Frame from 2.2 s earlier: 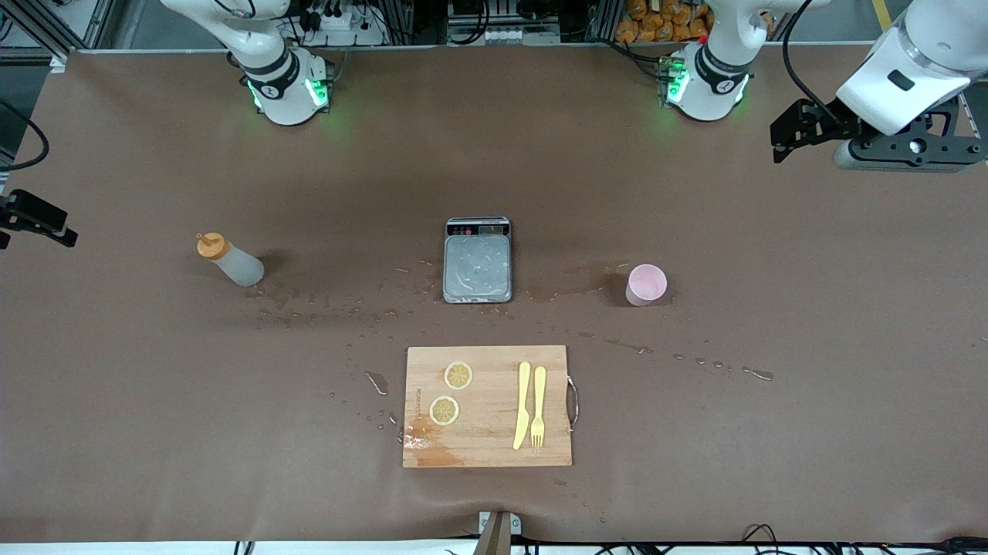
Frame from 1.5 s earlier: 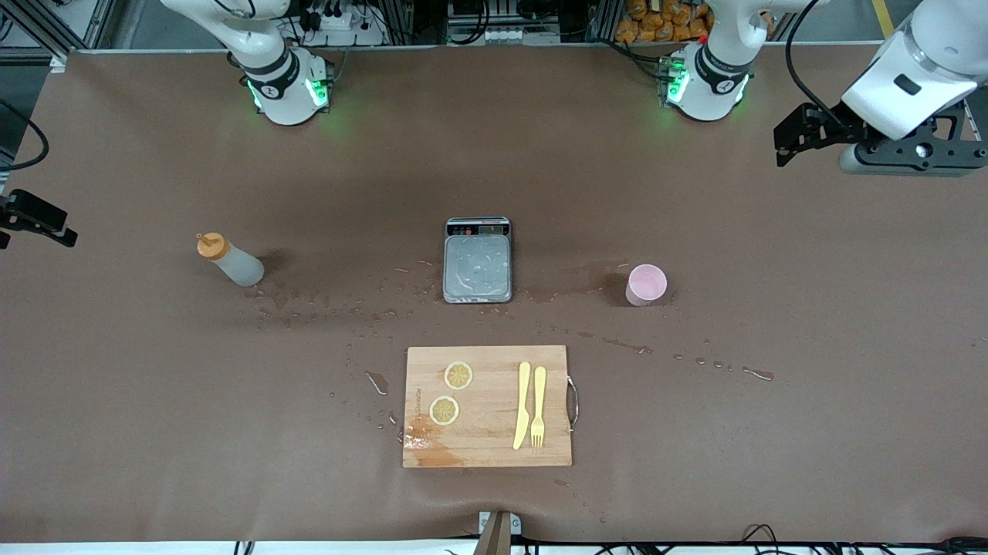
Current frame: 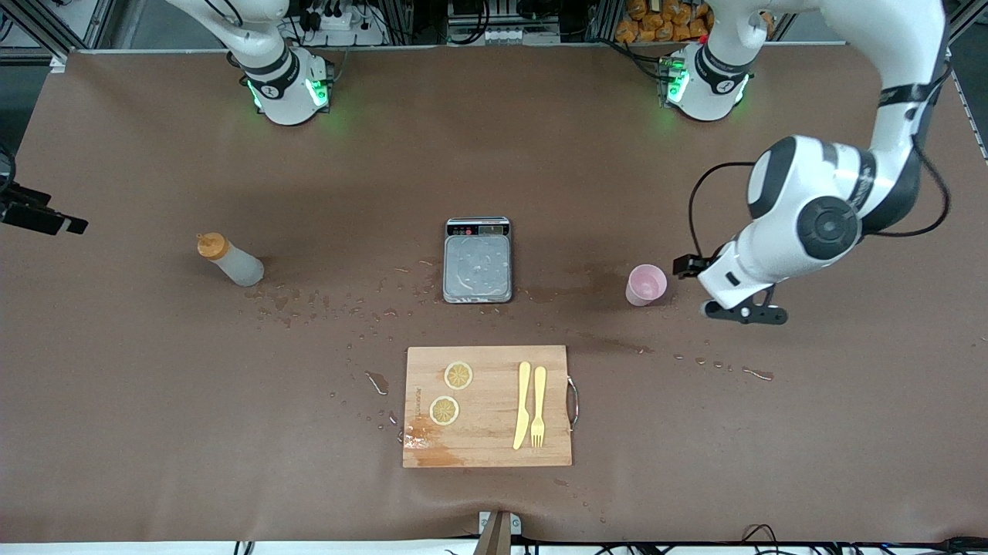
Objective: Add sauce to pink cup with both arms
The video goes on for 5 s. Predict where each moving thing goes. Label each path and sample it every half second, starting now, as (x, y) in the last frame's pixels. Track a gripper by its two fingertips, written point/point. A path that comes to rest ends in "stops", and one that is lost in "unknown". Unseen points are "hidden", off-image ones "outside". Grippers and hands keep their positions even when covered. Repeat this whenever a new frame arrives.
pink cup: (645, 285) (645, 285) (645, 285) (638, 287) (620, 293) (537, 264) (486, 244) (473, 247) hidden (466, 253) (466, 253)
robot's left gripper: (684, 274)/(731, 279) (656, 285)/(699, 291) (645, 283)/(681, 288) (657, 289)/(664, 290) (637, 294)/(639, 294) (540, 258)/(541, 258) (505, 245)/(507, 245) (489, 245)/(491, 245) (468, 255)/(489, 255) (495, 280)/(543, 275) (599, 305)/(650, 290)
robot's right gripper: (49, 203)/(84, 227) (63, 200)/(72, 231) (94, 206)/(92, 246) (128, 212)/(124, 253) (154, 226)/(146, 266) (195, 234)/(189, 272) (217, 241)/(212, 278) (231, 244)/(227, 282) (242, 245)/(238, 280) (246, 252)/(244, 273) (244, 258)/(242, 279)

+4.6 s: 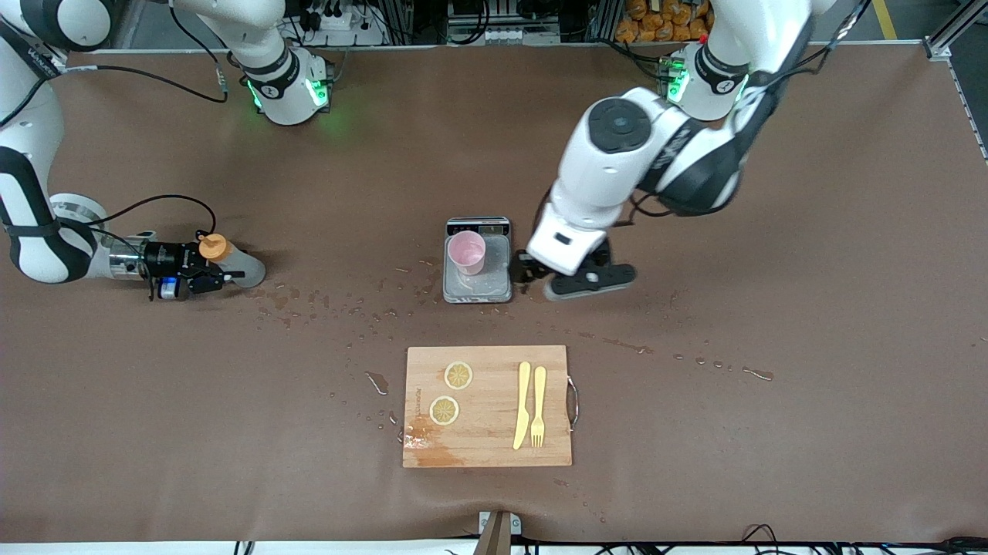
sauce bottle with orange cap: (233, 262) (230, 268) (235, 270) (251, 264) (300, 255) (366, 237) (398, 234) (413, 236) (416, 238) (415, 241) (397, 246)
robot's left gripper: (519, 287)/(568, 279) (614, 297)/(666, 282) (716, 253)/(776, 243) (803, 195)/(869, 196) (810, 178)/(877, 181) (805, 176)/(871, 180) stops
robot's right gripper: (246, 254)/(244, 273) (243, 259)/(242, 281) (245, 259)/(246, 282) (261, 253)/(262, 278) (301, 243)/(302, 269) (350, 225)/(348, 249) (372, 221)/(368, 244) (386, 220)/(384, 242) (374, 225)/(371, 247) (380, 226)/(378, 244) (366, 232)/(365, 252)

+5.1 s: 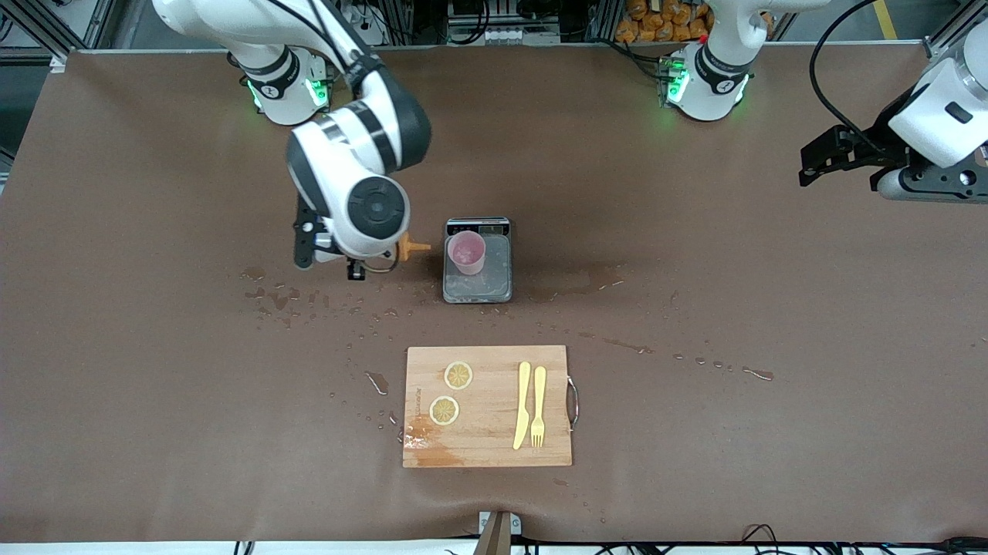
sauce bottle with orange cap: (381, 248) (339, 242) (274, 243) (211, 245) (223, 250) stops
robot's right gripper: (354, 235)/(353, 255) (319, 233)/(320, 254) (280, 234)/(284, 254) (220, 237)/(223, 255) (234, 243)/(236, 259) (241, 244)/(243, 261) (199, 246)/(203, 283) (142, 243)/(156, 278) (134, 243)/(161, 274) (116, 256)/(153, 277) (39, 245)/(99, 254)

